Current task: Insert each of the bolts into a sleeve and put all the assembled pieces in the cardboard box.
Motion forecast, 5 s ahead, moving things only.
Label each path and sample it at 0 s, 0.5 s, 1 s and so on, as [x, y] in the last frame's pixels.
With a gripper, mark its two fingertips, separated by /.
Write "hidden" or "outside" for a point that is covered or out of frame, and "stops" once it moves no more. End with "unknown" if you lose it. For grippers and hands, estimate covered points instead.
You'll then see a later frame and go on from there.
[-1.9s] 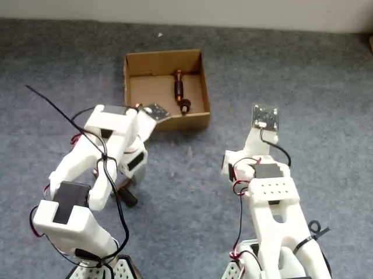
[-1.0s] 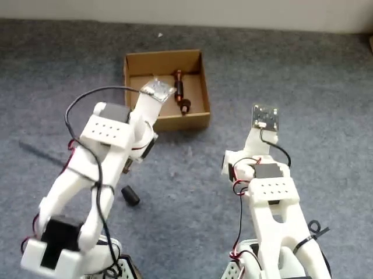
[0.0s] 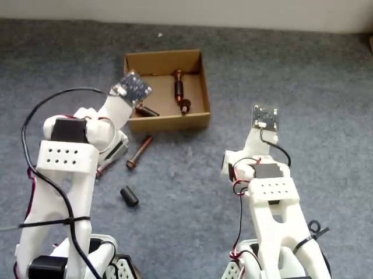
copper bolt 1: [139, 152] [139, 152] [153, 154] [166, 157] [170, 157] [170, 157] [171, 157] [169, 160] [167, 164] [167, 165] [163, 166]
left gripper: [98, 147]/[109, 156] [97, 156]/[108, 166] [121, 152]/[131, 162] [146, 147]/[153, 159] [148, 150]/[151, 164] [161, 151]/[161, 166] [167, 152]/[168, 166] [166, 155]/[167, 170] [164, 158]/[167, 173] [164, 159]/[168, 174] [166, 162]/[170, 172]
right gripper: [230, 157]/[242, 157] [230, 157]/[242, 157] [230, 157]/[242, 157] [230, 157]/[242, 157] [229, 157]/[241, 157] [236, 156]/[248, 158] [245, 153]/[257, 156] [249, 152]/[261, 155] stops

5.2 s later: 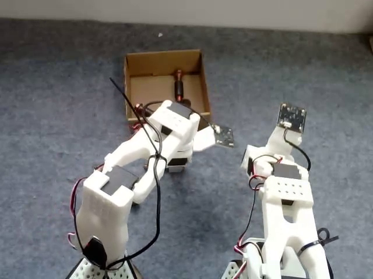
copper bolt 1: [162, 166] hidden hidden [149, 127] [151, 130] [156, 137] [158, 139] [161, 145] [166, 151] [172, 157] [185, 150]
black sleeve 1: hidden [257, 151] [234, 145] [193, 149] [173, 154] [168, 158] [168, 160] [169, 160] [169, 160] [172, 160] [186, 154]
left gripper: [167, 163]/[171, 171] [154, 141]/[159, 149] [147, 139]/[157, 144] [141, 127]/[154, 129] [140, 126]/[156, 126] [143, 132]/[160, 131] [145, 132]/[163, 132] [149, 136]/[166, 137] [146, 138]/[166, 142] [122, 138]/[146, 144] [93, 145]/[107, 145]
right gripper: [249, 152]/[261, 155] [250, 151]/[263, 153] [226, 144]/[240, 145] [184, 149]/[199, 144] [165, 154]/[179, 146] [160, 158]/[173, 150] [160, 159]/[172, 151] [161, 159]/[173, 151] [160, 159]/[174, 151] [163, 157]/[178, 149] [177, 152]/[192, 146]

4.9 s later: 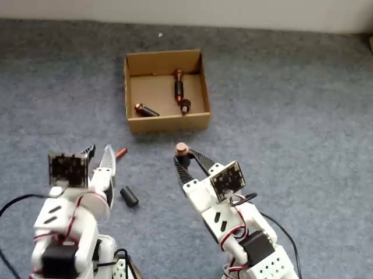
copper bolt 1: [183, 155] [194, 130] [181, 105] [173, 92] [171, 98] [170, 101] stops
black sleeve 1: [184, 159] [194, 134] [182, 109] [174, 97] [173, 103] [173, 106] stops
left gripper: [94, 145]/[109, 145] [91, 147]/[99, 147] [91, 147]/[99, 147] [85, 148]/[92, 148] [69, 151]/[76, 150] [59, 153]/[66, 152] [59, 153]/[66, 152] [59, 153]/[66, 151] [59, 151]/[66, 150] [57, 149]/[64, 148] [56, 148]/[63, 146]
right gripper: [175, 157]/[190, 150] [184, 133]/[200, 129] [173, 110]/[188, 106] [163, 113]/[176, 107] [154, 154]/[167, 144] [140, 187]/[152, 174] [126, 200]/[138, 187] [125, 201]/[136, 188] [126, 201]/[137, 191] [136, 200]/[145, 193] [156, 198]/[166, 190]

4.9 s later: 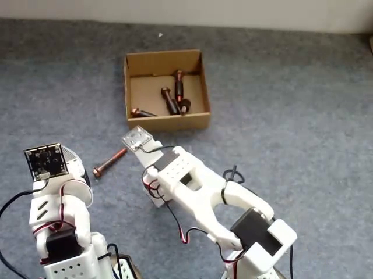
copper bolt 2: [110, 163] [110, 163] [110, 163] [110, 163] [110, 163] [110, 163] [110, 162] [121, 159] [129, 156] hidden hidden
black sleeve 2: hidden hidden hidden [210, 157] [225, 149] [228, 148] [228, 148] [229, 148] [231, 147] [234, 147] [234, 147]
left gripper: [56, 148]/[63, 146] [58, 147]/[65, 146] [58, 146]/[66, 145] [59, 147]/[69, 147] [80, 156]/[95, 166] [100, 158]/[115, 170] [111, 151]/[122, 159] [124, 147]/[132, 154] [142, 147]/[148, 153] [160, 148]/[166, 155] [156, 146]/[163, 153]
right gripper: [156, 198]/[165, 191] [159, 196]/[169, 188] [170, 187]/[180, 180] [203, 160]/[217, 157] [217, 151]/[232, 152] [221, 149]/[235, 151] [221, 149]/[235, 151] [221, 149]/[236, 151] [223, 149]/[238, 150] [226, 148]/[241, 150] [226, 148]/[241, 150]

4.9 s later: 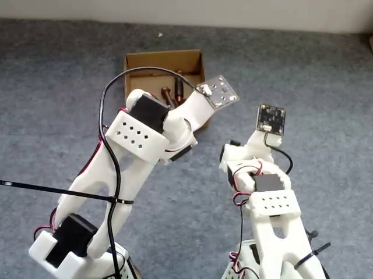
copper bolt 2: hidden [178, 173] [178, 173] [178, 173] [178, 173] [179, 173] hidden hidden [159, 138] hidden hidden
black sleeve 2: [234, 147] [234, 147] [234, 147] [234, 147] [234, 147] [234, 147] [239, 147] stops
left gripper: [160, 148]/[166, 154] [140, 138]/[152, 149] [146, 158]/[157, 171] [160, 171]/[170, 183] [165, 169]/[175, 182] [176, 170]/[184, 179] [177, 162]/[184, 169] [166, 147]/[175, 153] [148, 133]/[162, 136] [140, 137]/[156, 141] [137, 155]/[151, 160]
right gripper: [226, 148]/[241, 150] [226, 148]/[241, 150] [226, 148]/[241, 150] [226, 148]/[241, 150] [226, 148]/[241, 150] [226, 148]/[241, 150] [231, 148]/[245, 150] stops

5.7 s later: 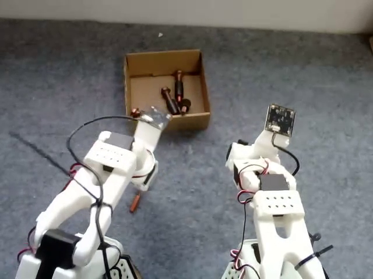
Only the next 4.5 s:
copper bolt 2: [139, 194] [138, 188] [138, 184] hidden hidden [146, 120] [158, 132] [163, 141] [166, 145] [169, 147]
black sleeve 2: [241, 146] [241, 146] [230, 148] [208, 151] [190, 153] [171, 155] [169, 158] [172, 157] stops
left gripper: [132, 182]/[144, 188] [134, 179]/[144, 184] [137, 160]/[147, 164] [138, 132]/[150, 135] [137, 125]/[151, 126] [136, 117]/[152, 116] [146, 126]/[162, 126] [151, 133]/[168, 135] [155, 135]/[171, 139] [158, 135]/[175, 142]
right gripper: [233, 147]/[248, 150] [233, 147]/[247, 150] [223, 149]/[237, 151] [200, 153]/[215, 151] [181, 154]/[196, 149] [163, 155]/[178, 147] [161, 158]/[174, 150] [163, 157]/[176, 149] stops

